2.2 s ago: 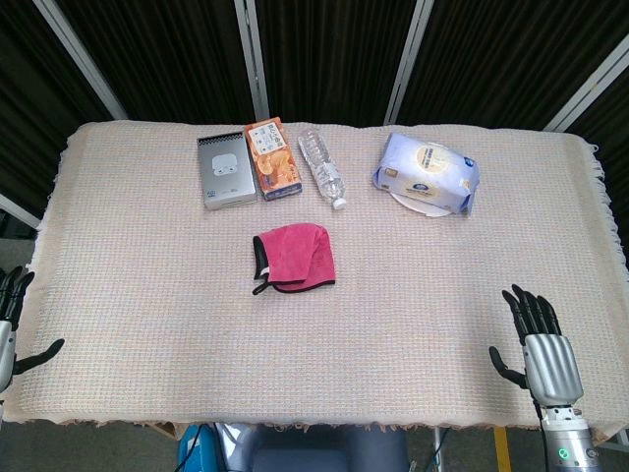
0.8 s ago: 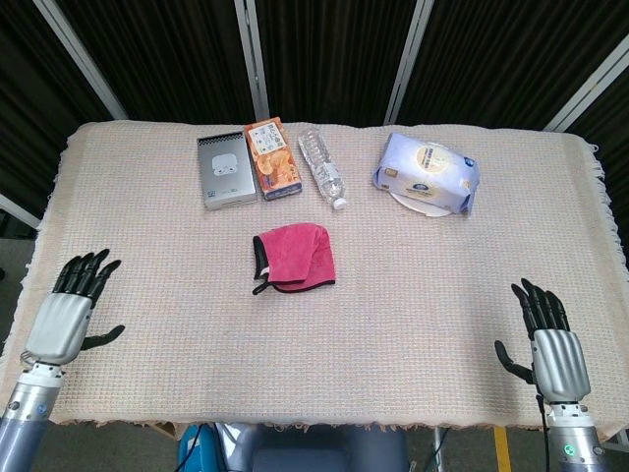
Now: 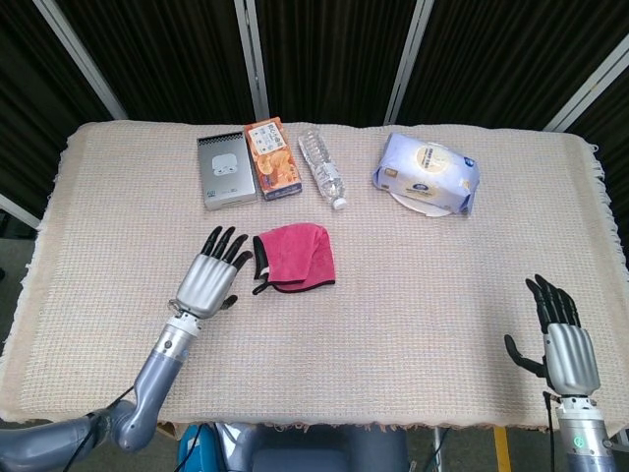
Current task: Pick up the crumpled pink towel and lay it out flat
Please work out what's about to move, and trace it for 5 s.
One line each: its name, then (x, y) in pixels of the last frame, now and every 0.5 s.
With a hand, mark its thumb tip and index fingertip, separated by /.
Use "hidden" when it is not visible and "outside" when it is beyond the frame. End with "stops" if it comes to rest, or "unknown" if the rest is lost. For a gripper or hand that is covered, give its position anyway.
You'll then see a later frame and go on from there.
pink towel with black trim: (295, 258) (295, 258) (295, 258) (295, 258) (297, 257) (304, 253) (329, 244) (367, 233) (363, 230) (362, 227) (356, 214)
left robot hand: (237, 297)/(252, 254) (270, 291)/(283, 257) (276, 285)/(285, 262) (273, 284)/(280, 268) (275, 273)/(280, 263) (304, 231)/(310, 223) (346, 195)/(352, 188) (385, 176)/(392, 169) (384, 167)/(390, 160) (384, 163)/(391, 156) (380, 155)/(387, 148)
right robot hand: (507, 335)/(526, 279) (515, 332)/(538, 277) (519, 330)/(543, 276) (518, 330)/(543, 276) (517, 331)/(541, 277) (511, 328)/(534, 275) (495, 314)/(518, 260) (471, 292)/(494, 236) (431, 268)/(446, 219) (402, 278)/(415, 233) (393, 280)/(405, 236)

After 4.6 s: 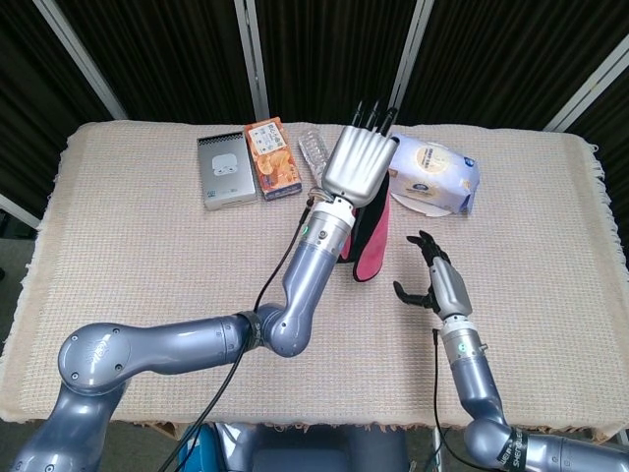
pink towel with black trim: (362, 226) (354, 210) (356, 206) (364, 206) (377, 214) (388, 218) (385, 217) (377, 219) (375, 219) (374, 216) (319, 201)
left robot hand: (384, 162)/(391, 155) (379, 152)/(386, 145) (386, 155)/(393, 148) (398, 163)/(405, 157) (411, 176)/(418, 169) (417, 183)/(424, 176) (402, 173)/(409, 166) (390, 170)/(396, 163) (391, 172)/(397, 165) (388, 165)/(395, 158) (345, 151)/(351, 144)
right robot hand: (395, 282)/(407, 238) (392, 279)/(405, 235) (388, 281)/(399, 236) (376, 287)/(387, 243) (371, 289)/(383, 244) (373, 287)/(387, 241) (377, 281)/(401, 232) (374, 278)/(405, 228) (374, 274)/(409, 227) (379, 272)/(416, 227) (383, 274)/(419, 229)

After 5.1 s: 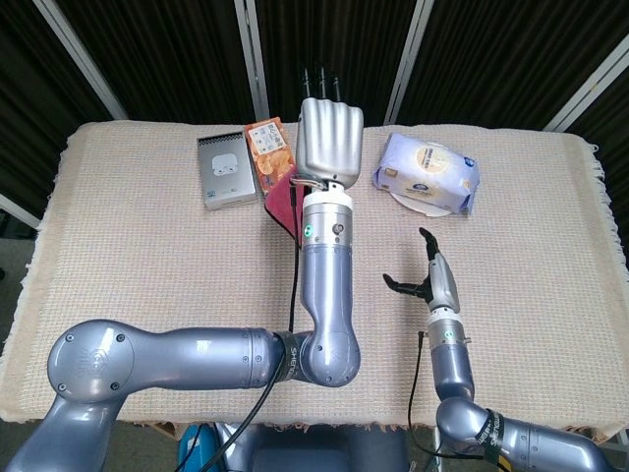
pink towel with black trim: (306, 198) (336, 214) (357, 221) (368, 226) (364, 228) (364, 229) (365, 228) (365, 231) (368, 237) (368, 231) (363, 229)
left robot hand: (336, 148)/(342, 142) (378, 177)/(384, 170) (400, 183)/(406, 176) (406, 183)/(412, 176) (392, 178)/(398, 171) (393, 181)/(398, 174) (390, 180)/(396, 173) (381, 180)/(387, 173) (368, 192)/(372, 185) (338, 207)/(343, 196) (311, 204)/(315, 194)
right robot hand: (383, 274)/(420, 229) (387, 278)/(421, 232) (390, 278)/(423, 233) (393, 278)/(419, 239) (393, 280)/(406, 257) (391, 280)/(401, 270) (395, 281)/(402, 276) (399, 278)/(405, 276) (418, 262)/(425, 257) (434, 235)/(441, 229) (432, 224)/(438, 215)

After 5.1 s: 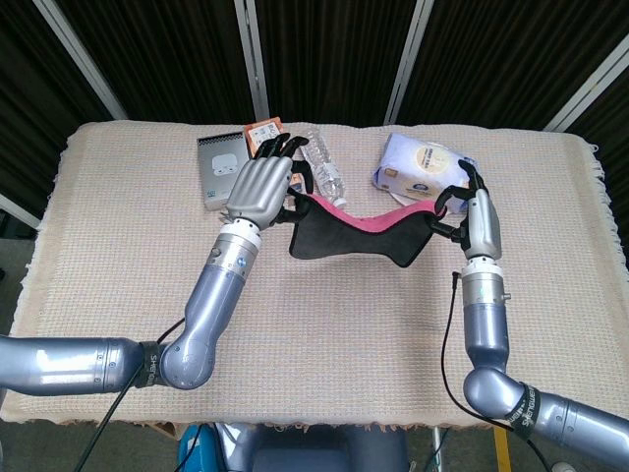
pink towel with black trim: (362, 229) (369, 212) (373, 199) (366, 239) (358, 267) (350, 282) (343, 292) (341, 300) (342, 307) (343, 313) (344, 320)
left robot hand: (306, 203)/(310, 193) (309, 191)/(312, 179) (323, 182)/(325, 170) (304, 246)/(306, 236) (283, 294)/(284, 286) (274, 315)/(275, 306) (266, 327)/(267, 319) (265, 340)/(267, 332) (270, 350)/(272, 341) (272, 360)/(274, 352) (271, 371)/(274, 364)
right robot hand: (430, 222)/(436, 213) (429, 202)/(436, 193) (434, 196)/(442, 187) (422, 251)/(430, 244) (416, 303)/(424, 295) (418, 323)/(426, 316) (414, 339)/(422, 333) (406, 357)/(413, 349) (400, 367)/(407, 360) (400, 377)/(407, 369) (402, 387)/(409, 380)

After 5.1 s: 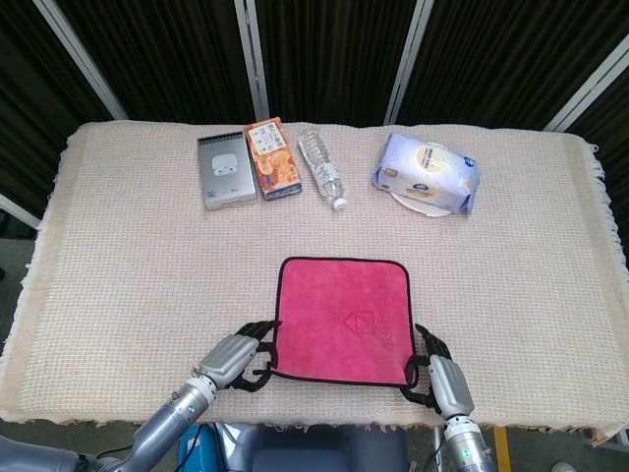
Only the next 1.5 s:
left robot hand: (270, 374)/(274, 367) (260, 390)/(277, 340) (248, 383)/(268, 322) (226, 353)/(242, 287)
right robot hand: (402, 389)/(409, 383) (404, 396)/(410, 388) (400, 394)/(414, 333) (424, 374)/(440, 311)

